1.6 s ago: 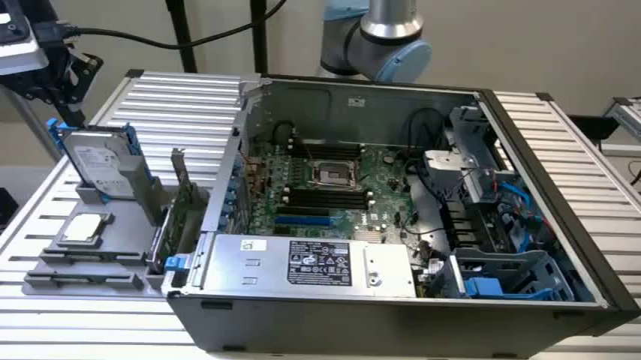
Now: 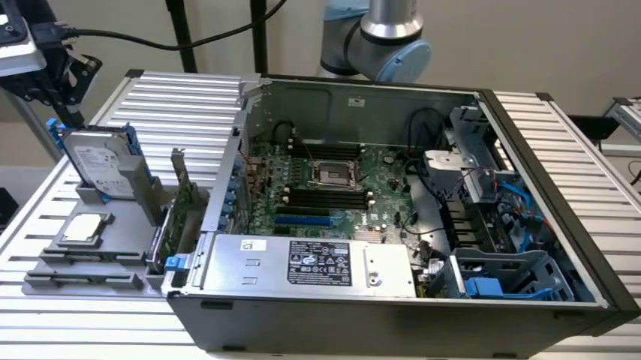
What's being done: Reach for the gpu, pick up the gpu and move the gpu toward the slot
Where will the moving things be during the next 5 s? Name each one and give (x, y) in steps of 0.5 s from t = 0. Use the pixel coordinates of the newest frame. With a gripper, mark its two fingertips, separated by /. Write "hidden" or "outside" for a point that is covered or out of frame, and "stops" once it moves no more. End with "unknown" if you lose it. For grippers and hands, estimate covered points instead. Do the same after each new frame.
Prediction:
black two-finger gripper: (75, 129)/(82, 127) (81, 137)/(88, 135) (87, 145)/(94, 143) (93, 154)/(101, 152) (105, 161)/(113, 159) (121, 167)/(129, 165) (133, 173)/(141, 171) (139, 178)/(147, 176) (143, 182)/(151, 180) stops

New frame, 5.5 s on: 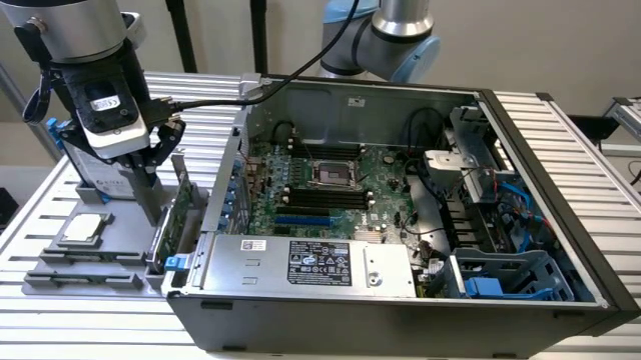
black two-finger gripper: (145, 186)/(153, 184) (142, 186)/(156, 184) (135, 186)/(162, 186) (134, 188)/(165, 188) (138, 195)/(168, 195) (141, 200)/(171, 200) (143, 203)/(172, 203) (145, 207)/(174, 207) (147, 210)/(176, 210) (150, 214)/(177, 214) (152, 217)/(179, 217)

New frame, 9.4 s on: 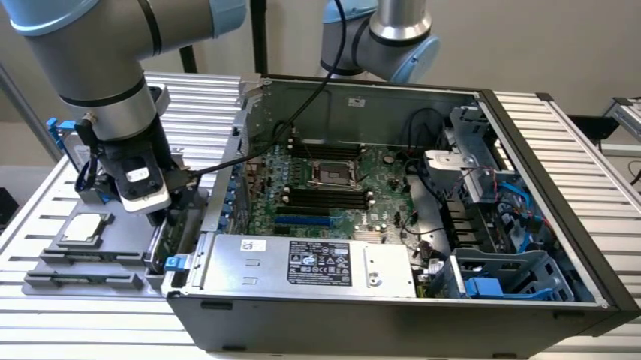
green graphics card: (170, 221) (170, 221) (170, 220) (169, 220) (169, 220) (169, 220) (169, 219) (166, 216) (164, 214) (162, 211) (158, 203)
black two-finger gripper: (161, 223)/(172, 223) (161, 223)/(172, 223) (161, 222)/(172, 222) (160, 222)/(171, 222) (160, 222)/(171, 222) (160, 222)/(171, 222) (160, 221)/(171, 221) (157, 217)/(169, 217) (155, 213)/(167, 213) (153, 209)/(166, 209) (148, 199)/(162, 200)

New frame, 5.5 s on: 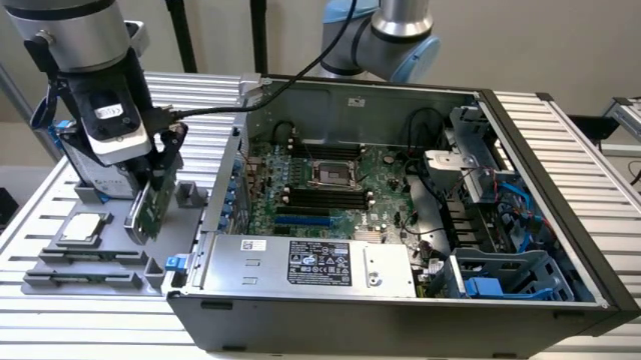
green graphics card: (153, 195) (150, 184) (146, 172) (146, 162) (159, 155) (172, 149) (185, 143) (201, 140) (220, 141) (239, 143) (259, 145)
black two-finger gripper: (143, 188)/(157, 189) (139, 175)/(154, 177) (135, 162)/(150, 164) (134, 150)/(150, 152) (148, 141)/(165, 142) (161, 131)/(179, 133) (175, 122)/(194, 123) (191, 116)/(210, 117) (212, 117)/(231, 118) (232, 118)/(251, 119) (253, 120)/(272, 120)

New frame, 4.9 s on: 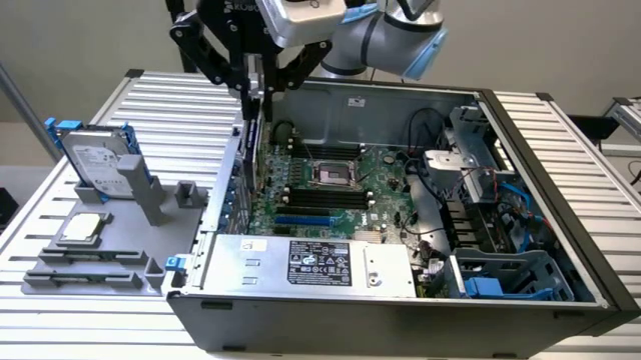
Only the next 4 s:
green graphics card: (254, 144) (276, 146) (295, 148) (310, 149) (324, 150) (339, 151) (344, 151) stops
black two-finger gripper: (248, 119)/(267, 120) (269, 122)/(288, 122) (287, 124)/(306, 125) (302, 126)/(321, 127) (316, 128)/(335, 129) (331, 130)/(350, 132) (336, 130)/(355, 132) stops

